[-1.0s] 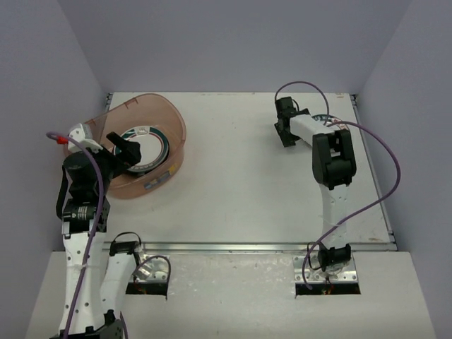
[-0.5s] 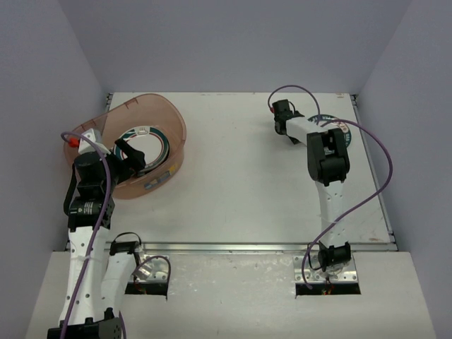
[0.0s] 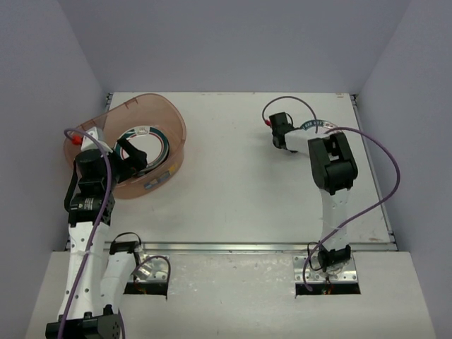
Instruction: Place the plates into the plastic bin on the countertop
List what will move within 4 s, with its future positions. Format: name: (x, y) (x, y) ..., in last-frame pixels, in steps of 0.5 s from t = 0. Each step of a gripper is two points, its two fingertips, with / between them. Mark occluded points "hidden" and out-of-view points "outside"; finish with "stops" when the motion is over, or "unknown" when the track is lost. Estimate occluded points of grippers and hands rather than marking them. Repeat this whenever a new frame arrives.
white plate with green lettered rim: (319, 138) (265, 139) (202, 166) (174, 148) (136, 133) (136, 146) (141, 148) stops
robot's left gripper: (122, 164)/(145, 154) (161, 155)/(175, 148) (184, 161)/(186, 160) (148, 131)/(148, 131) (120, 142)/(120, 142) (116, 158)/(123, 143) (118, 167)/(131, 147) (110, 152)/(130, 135) (110, 149)/(139, 145)
robot's right gripper: (305, 143)/(305, 143) (237, 155)/(237, 155) (213, 187)/(213, 187) (225, 176)/(235, 149) (252, 137)/(272, 137) (259, 153)/(275, 151) (263, 160)/(280, 157) (281, 165)/(306, 163) (299, 169)/(327, 166)

